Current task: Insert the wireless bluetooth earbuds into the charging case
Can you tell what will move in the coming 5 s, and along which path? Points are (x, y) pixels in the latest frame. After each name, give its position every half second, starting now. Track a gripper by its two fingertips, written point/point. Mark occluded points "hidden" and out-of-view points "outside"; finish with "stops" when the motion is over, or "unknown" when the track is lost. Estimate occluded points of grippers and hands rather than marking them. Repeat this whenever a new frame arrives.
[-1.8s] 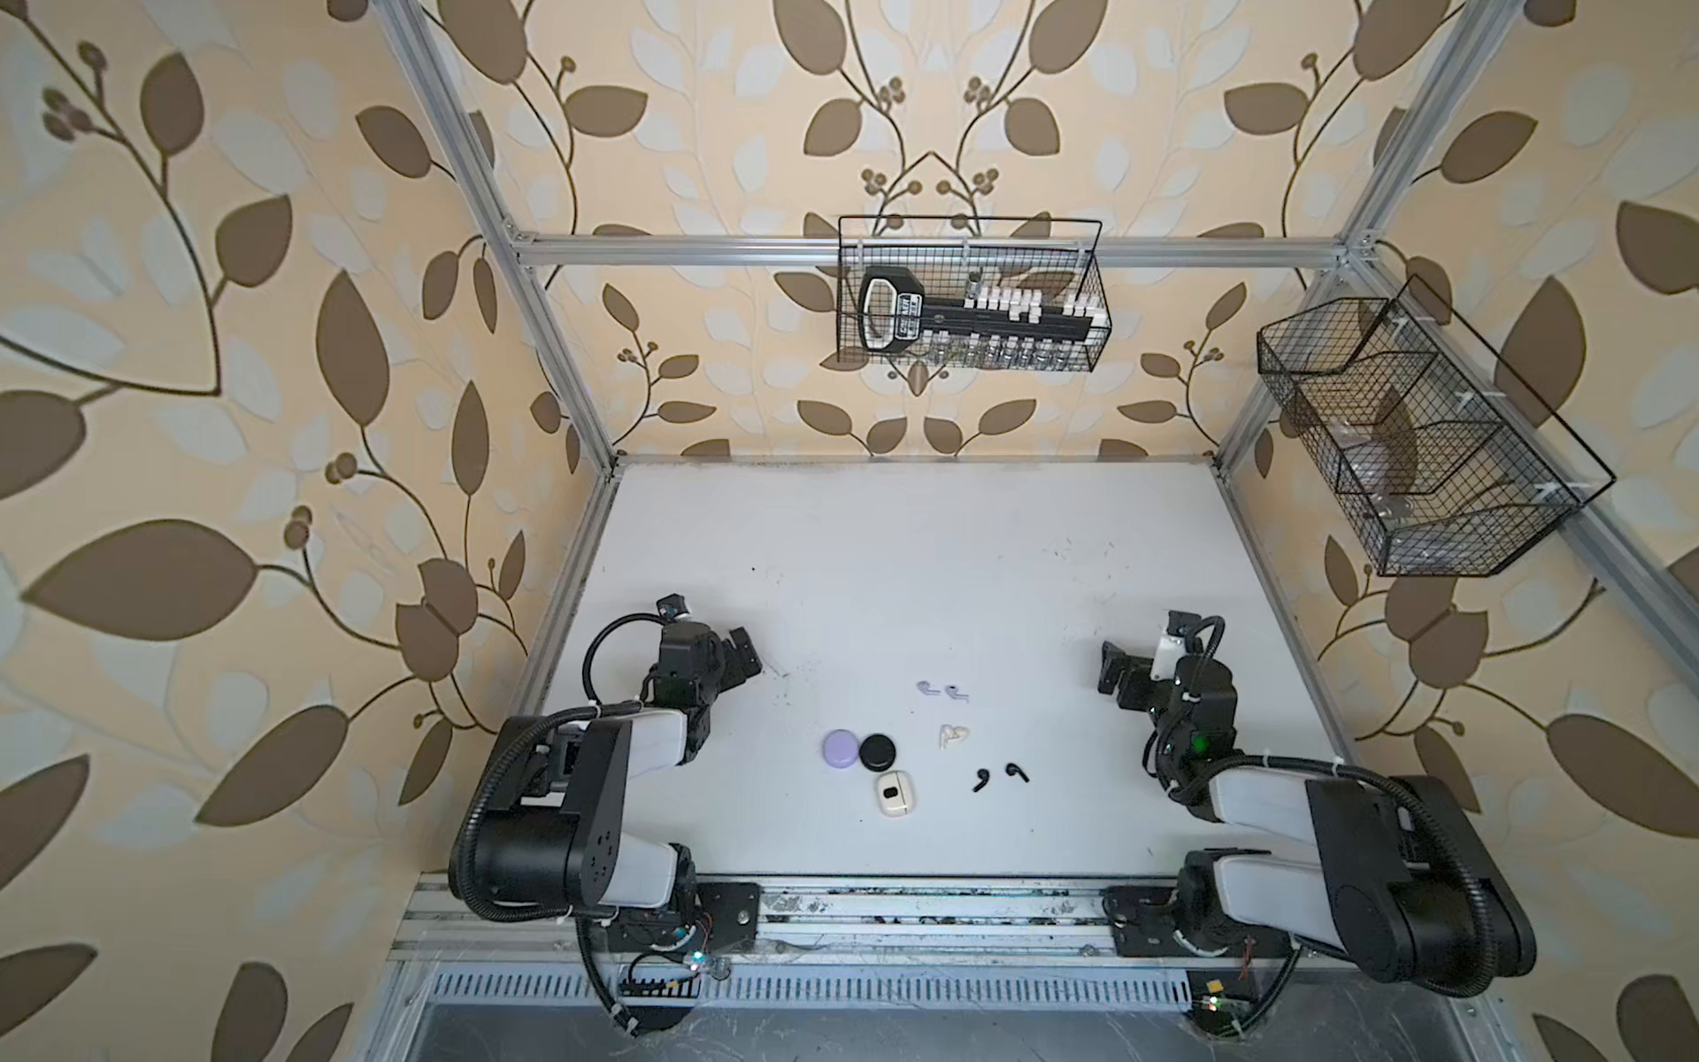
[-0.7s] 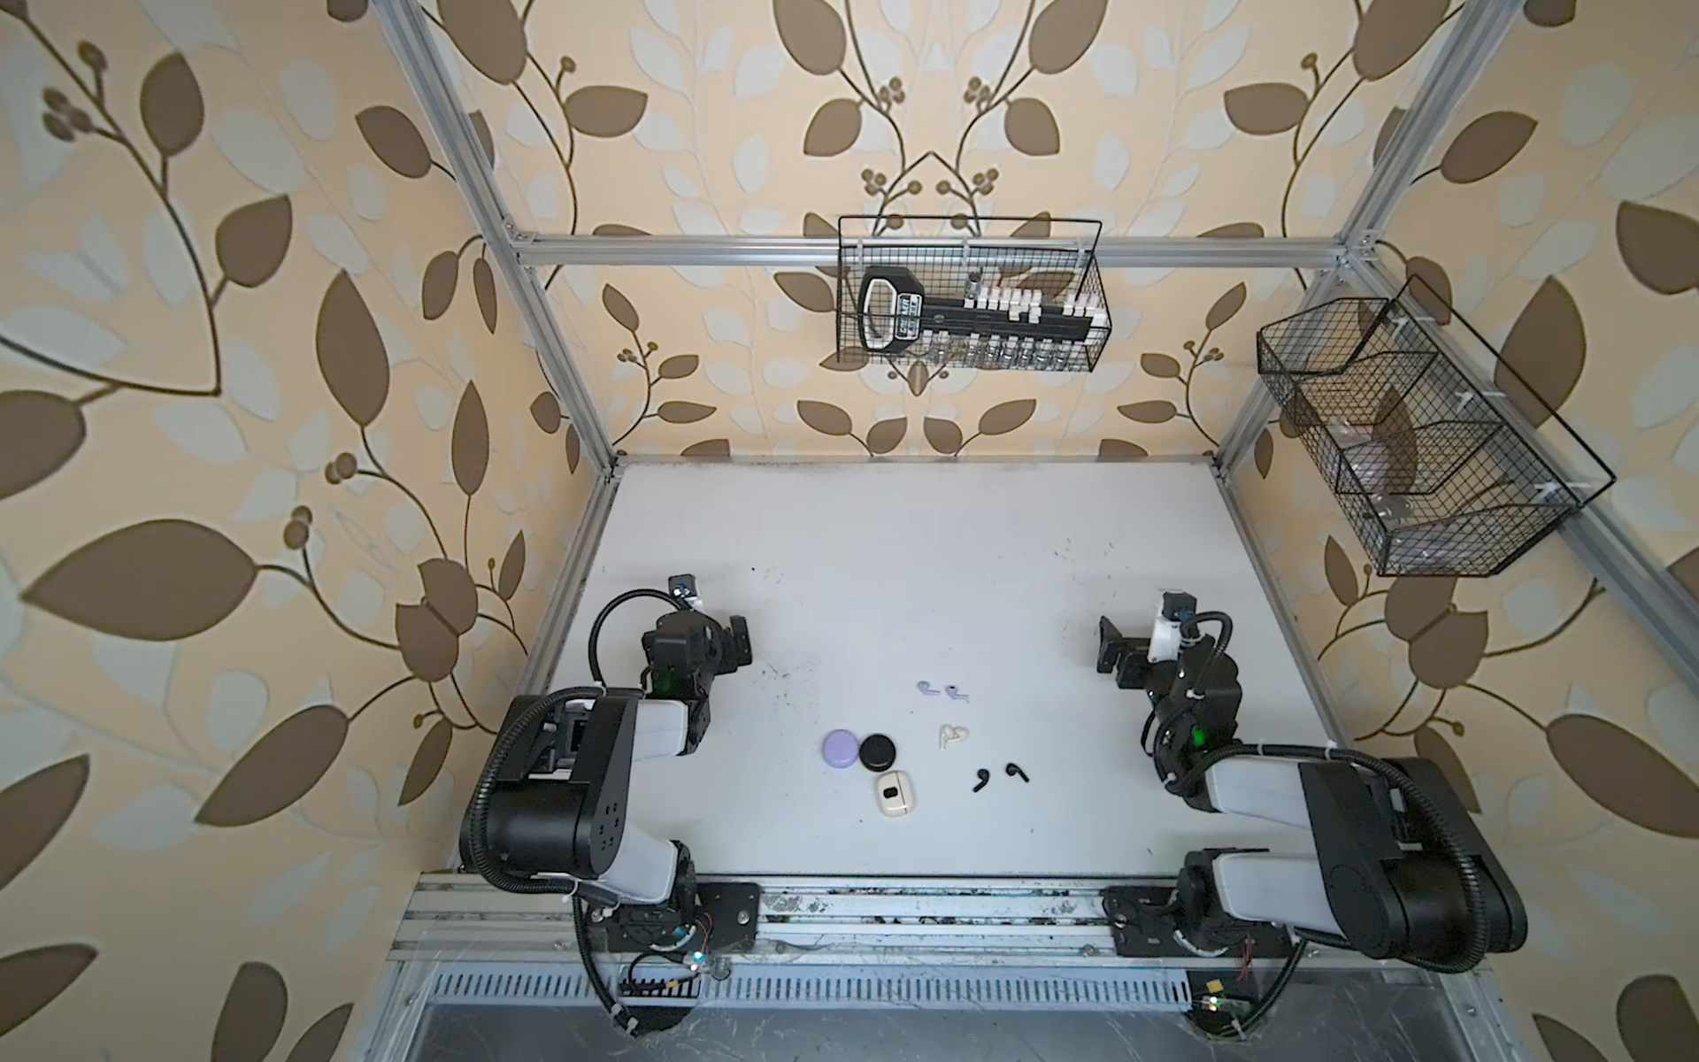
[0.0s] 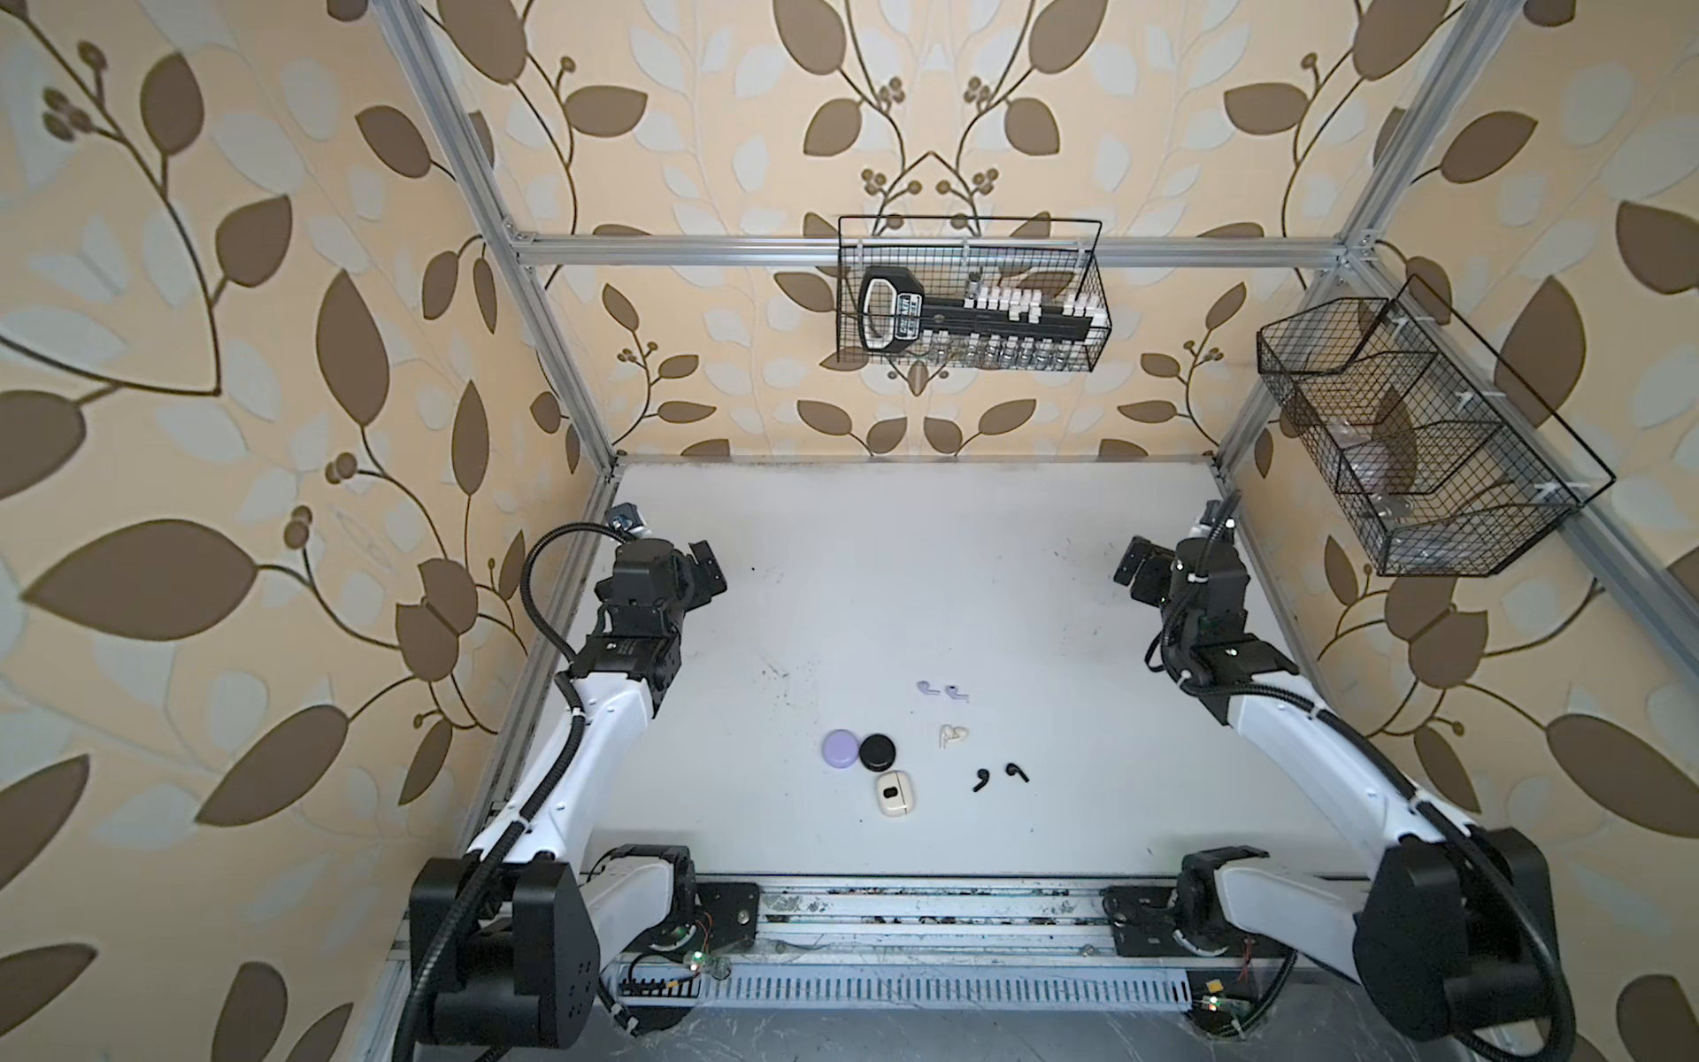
black round charging case: (876, 751) (876, 751) (876, 751) (876, 751) (876, 751) hidden hidden hidden hidden (873, 706) (909, 656)
robot's left gripper: (633, 576)/(700, 551) (658, 677)/(720, 645) (676, 688)/(732, 653) (682, 685)/(737, 652) (680, 680)/(735, 648) (681, 681)/(736, 649) (684, 681)/(738, 649) (685, 681)/(739, 650) (687, 682)/(741, 650) (706, 672)/(756, 640) (729, 613)/(769, 595)
robot's right gripper: (1137, 540)/(1207, 564) (996, 649)/(1055, 634) (919, 702)/(975, 678) (913, 749)/(961, 711) (881, 768)/(920, 732) (872, 777)/(902, 745) (873, 775)/(901, 745) (874, 764)/(899, 738) (874, 761)/(900, 735) (875, 750)/(898, 728) (895, 644)/(920, 619)

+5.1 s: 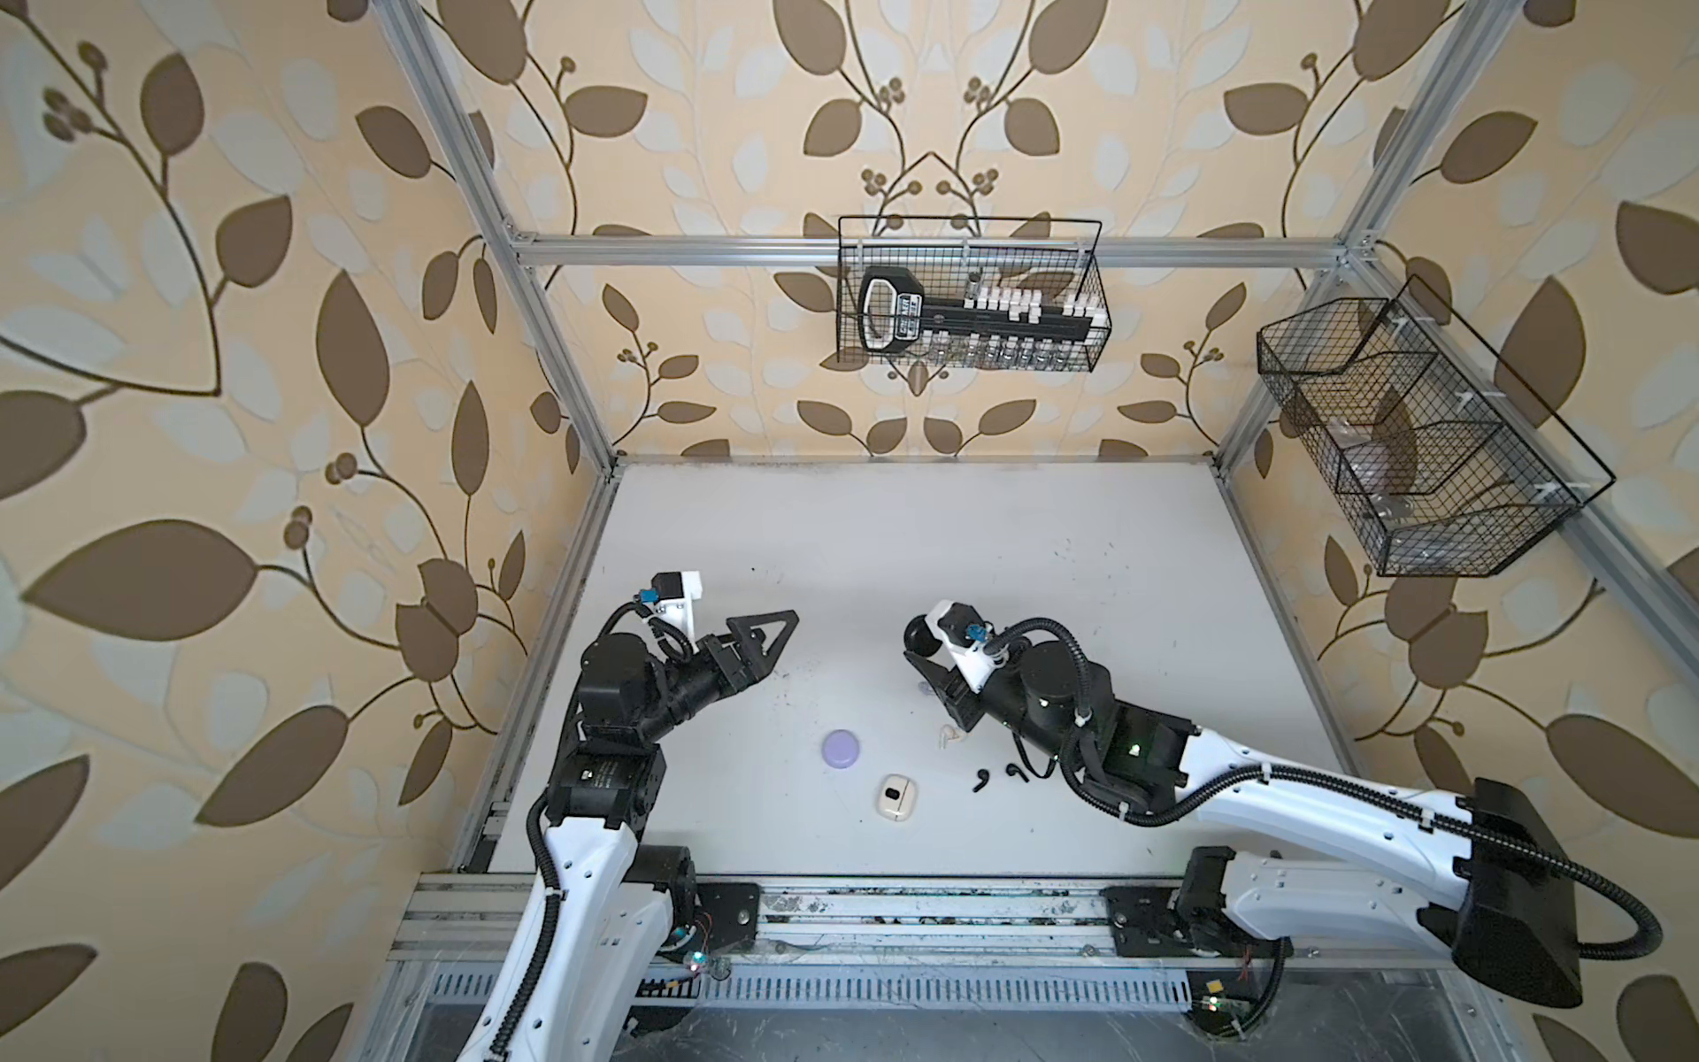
black round charging case: (921, 637) (890, 651) (873, 657) (872, 656) (869, 656) (865, 657) (856, 679) (857, 688) (860, 697) stops
robot's left gripper: (763, 630)/(794, 616) (803, 632)/(830, 647) (834, 653)/(859, 668) (848, 659)/(868, 674) (856, 660)/(870, 673) (862, 663)/(867, 668) (850, 684)/(856, 691) (850, 690)/(856, 700) (854, 699)/(858, 711) stops
robot's right gripper: (909, 651)/(934, 624) (886, 670)/(907, 637) (865, 671)/(886, 640) (862, 674)/(883, 642) (855, 675)/(874, 644) (854, 676)/(874, 643) (898, 727)/(935, 666) (892, 733)/(923, 677) (866, 716)/(890, 667) stops

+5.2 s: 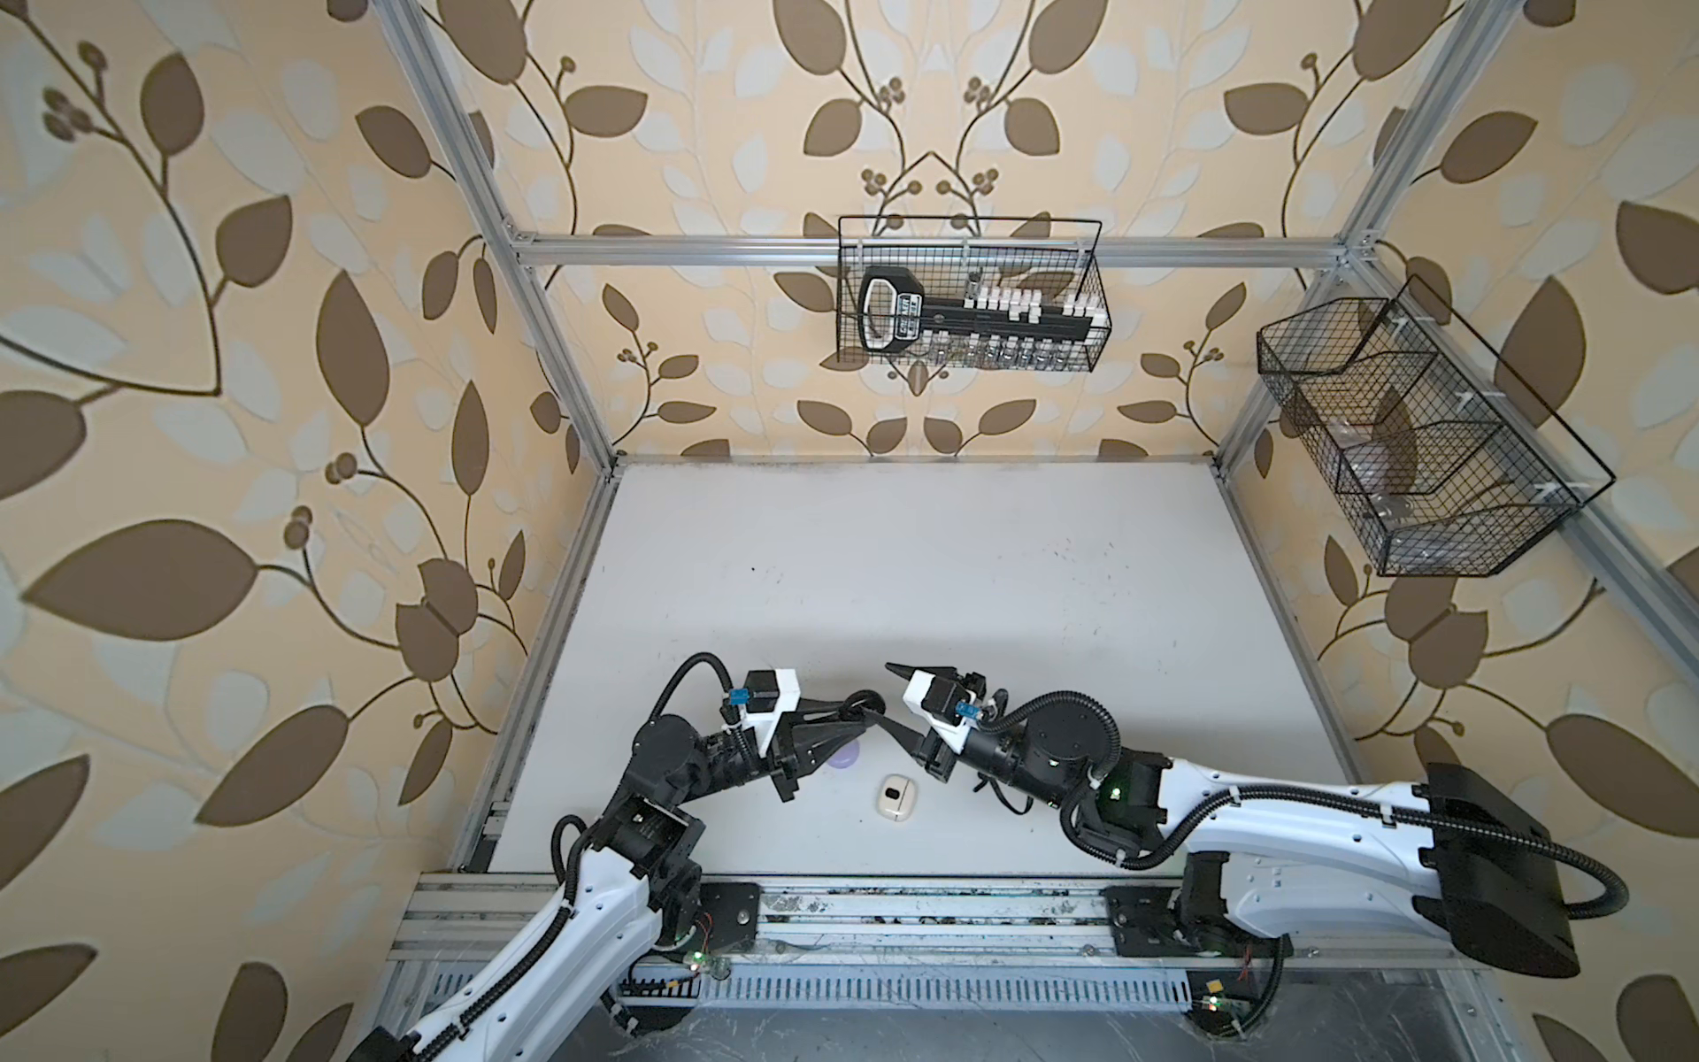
robot's right gripper: (867, 708)/(887, 668) (877, 692)/(901, 653) (956, 636)/(993, 617) (1043, 677)/(1088, 678) (1005, 748)/(1038, 744) (1010, 760)/(1043, 753) (1011, 771)/(1044, 761) (1002, 775)/(1030, 765) stops

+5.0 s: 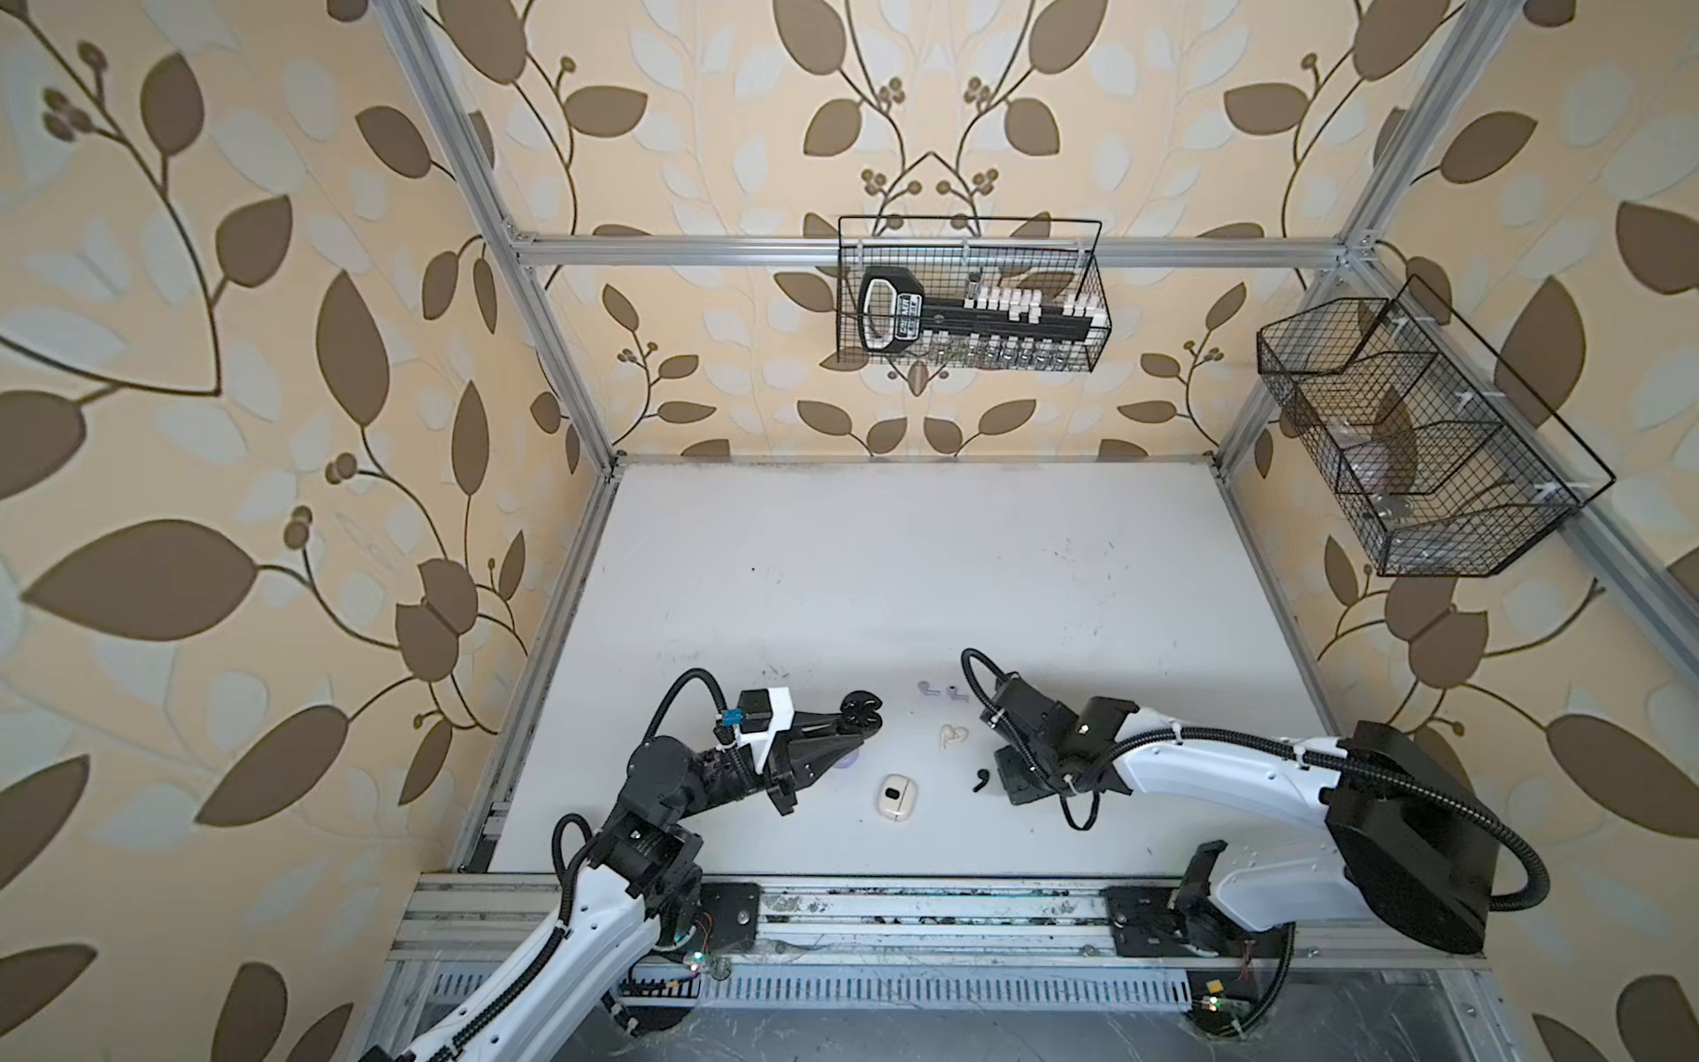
black earbud: hidden hidden hidden hidden hidden (884, 698) (839, 697) (838, 693) (836, 697) stops
robot's right gripper: (1011, 777)/(1029, 771) (1012, 775)/(1032, 769) (1010, 774)/(1030, 767) (1010, 772)/(1023, 768) (992, 726)/(1004, 723) (874, 706)/(883, 702) (842, 696)/(850, 692) (841, 687)/(849, 684) (842, 693)/(849, 690) (835, 700)/(842, 697) (841, 713)/(849, 711)

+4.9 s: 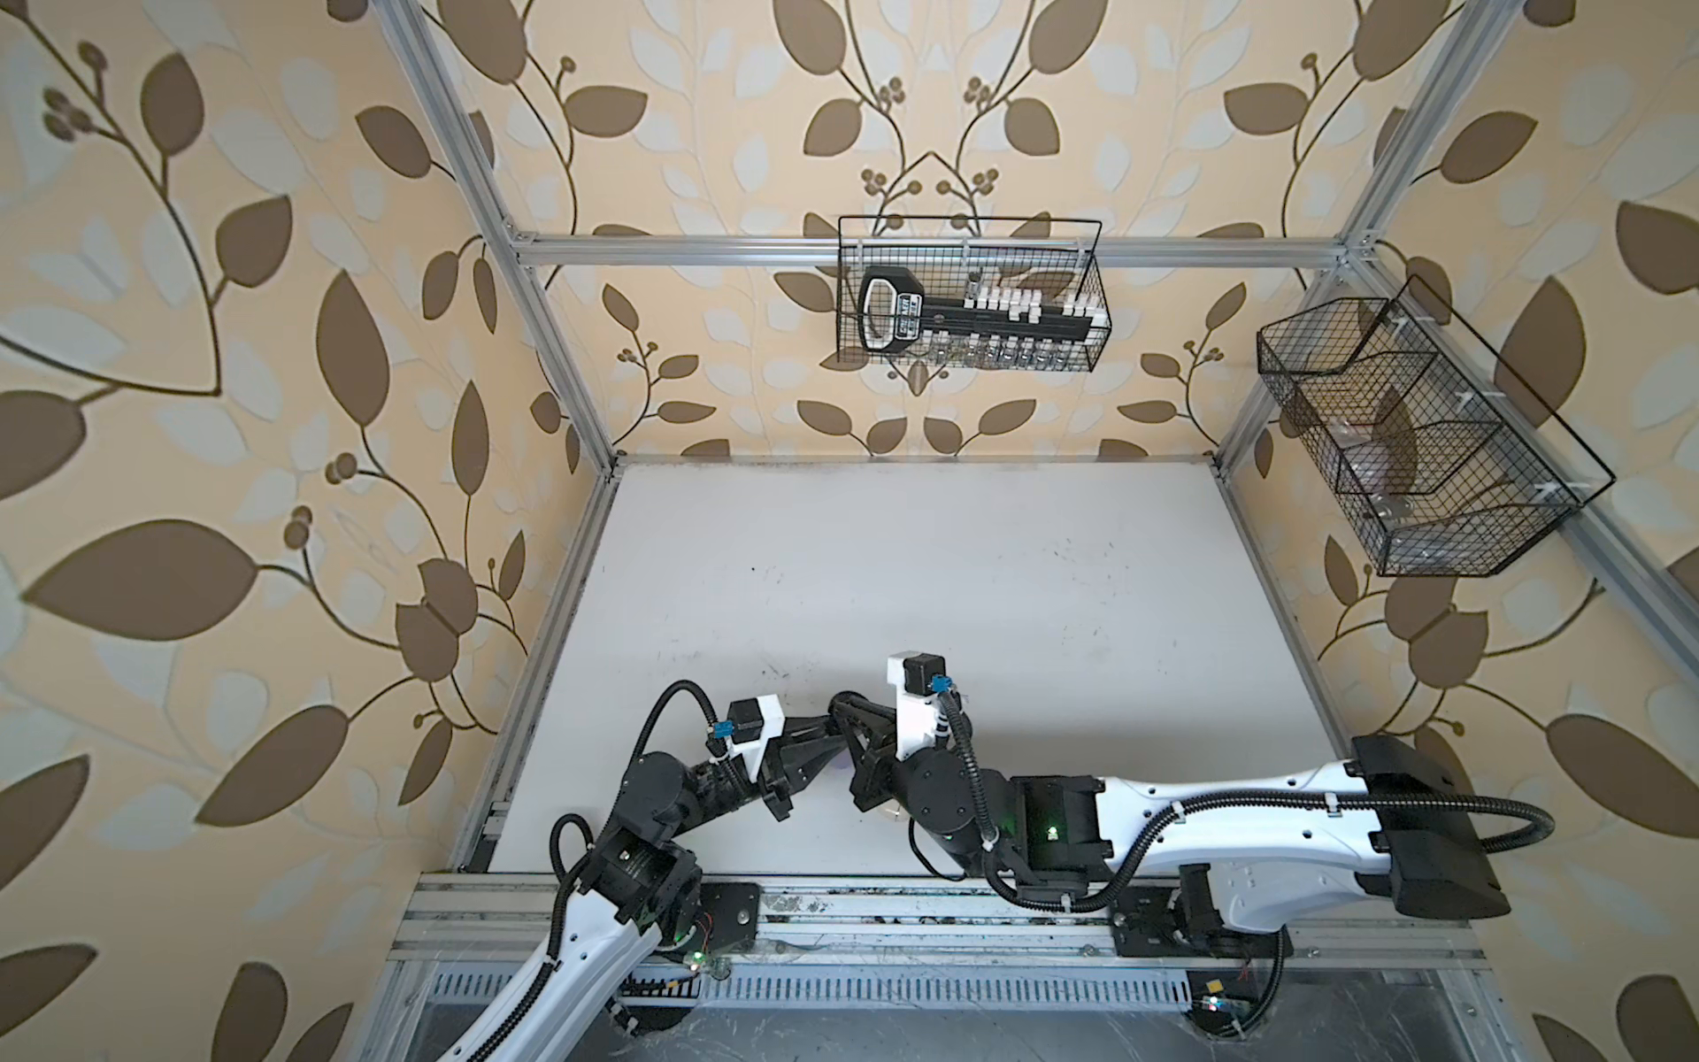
robot's right gripper: (841, 708)/(848, 705) (838, 717)/(849, 713) (842, 729)/(871, 716) (958, 699)/(990, 693) (980, 767)/(1011, 764) (968, 794)/(997, 790) (971, 787)/(999, 781) (988, 787)/(1010, 782) (982, 776)/(1006, 771) (970, 777)/(991, 771) (967, 774)/(985, 770)

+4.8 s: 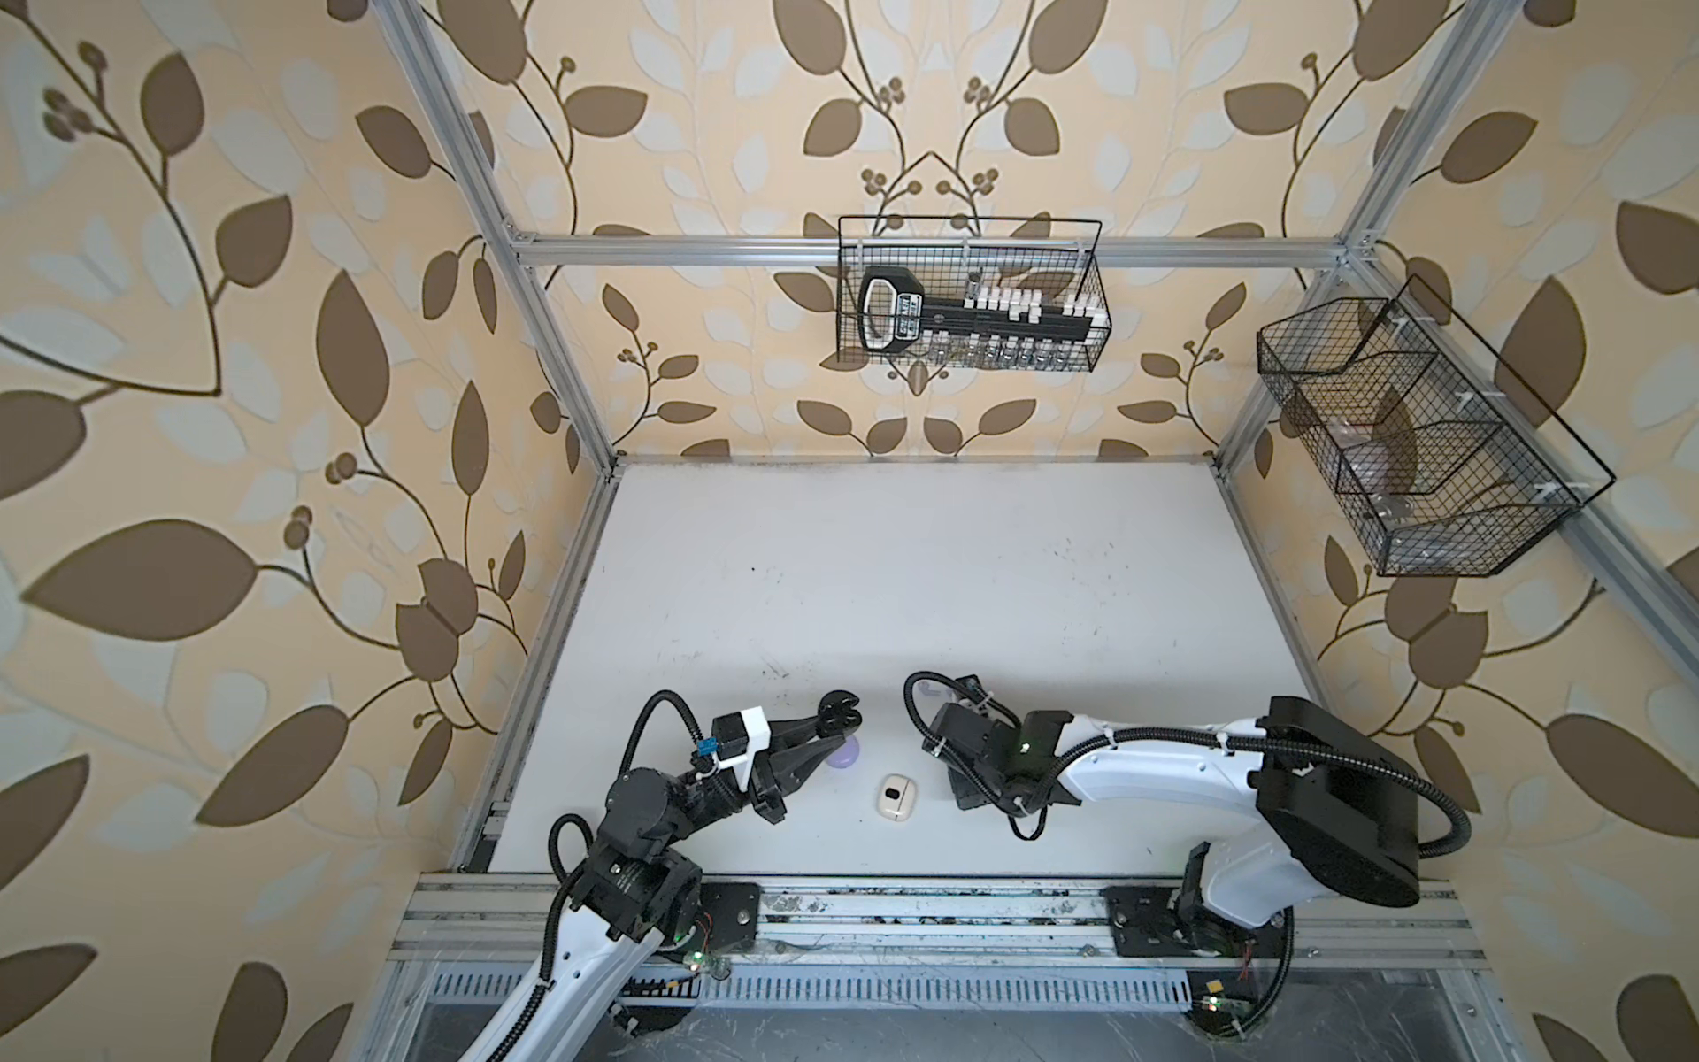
robot's right gripper: (966, 774)/(984, 770) (969, 775)/(981, 771) (972, 776)/(980, 774) (943, 716)/(951, 714) (873, 688)/(883, 682) (850, 687)/(859, 678) (844, 696)/(851, 688) (846, 681)/(853, 675) (840, 684)/(847, 678) (837, 692)/(843, 687) (835, 698)/(845, 689)

